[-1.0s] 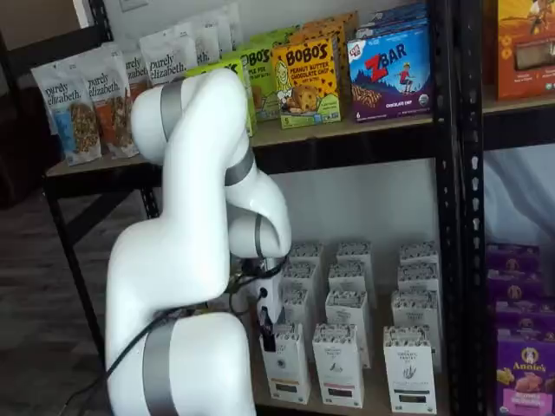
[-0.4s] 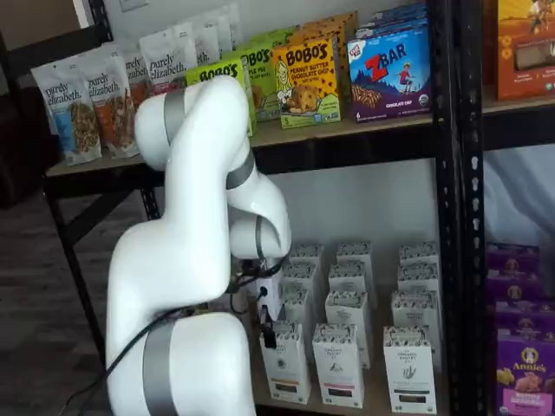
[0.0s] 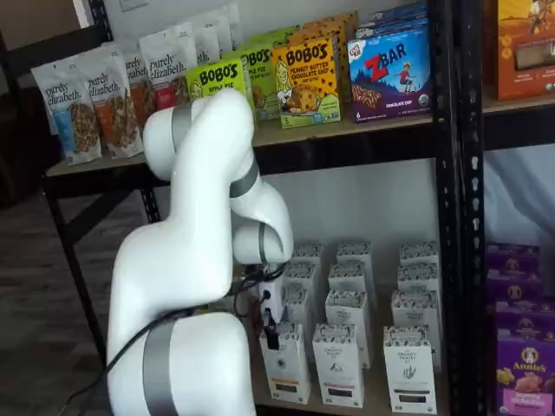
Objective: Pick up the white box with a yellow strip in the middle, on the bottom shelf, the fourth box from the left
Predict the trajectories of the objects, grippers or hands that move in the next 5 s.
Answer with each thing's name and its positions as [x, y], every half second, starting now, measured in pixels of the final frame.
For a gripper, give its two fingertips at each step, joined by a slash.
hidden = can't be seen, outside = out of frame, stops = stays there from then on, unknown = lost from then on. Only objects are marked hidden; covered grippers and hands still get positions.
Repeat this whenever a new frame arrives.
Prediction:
gripper: [274, 339]/[282, 314] [277, 336]/[285, 311] [281, 335]/[288, 310] [285, 337]/[292, 313] [286, 340]/[293, 316] [287, 342]/[294, 318] [285, 345]/[292, 322] [283, 347]/[290, 322] [283, 347]/[289, 326] stops

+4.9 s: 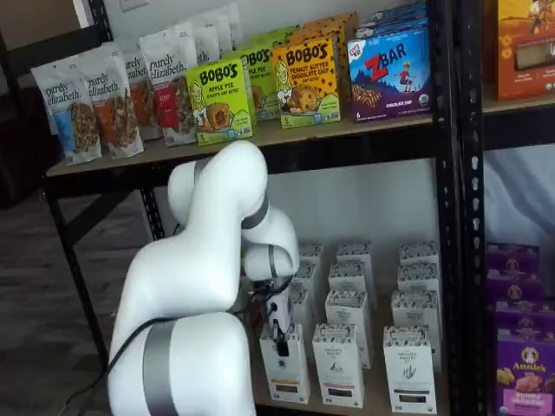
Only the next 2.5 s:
white box with yellow strip: [285, 364] [284, 362] [283, 361] [277, 369] [271, 379] [268, 382]
gripper: [283, 344]/[288, 327] [283, 341]/[287, 328] [281, 339]/[285, 326] [274, 347]/[278, 333] [268, 355]/[273, 341] [265, 355]/[270, 341]

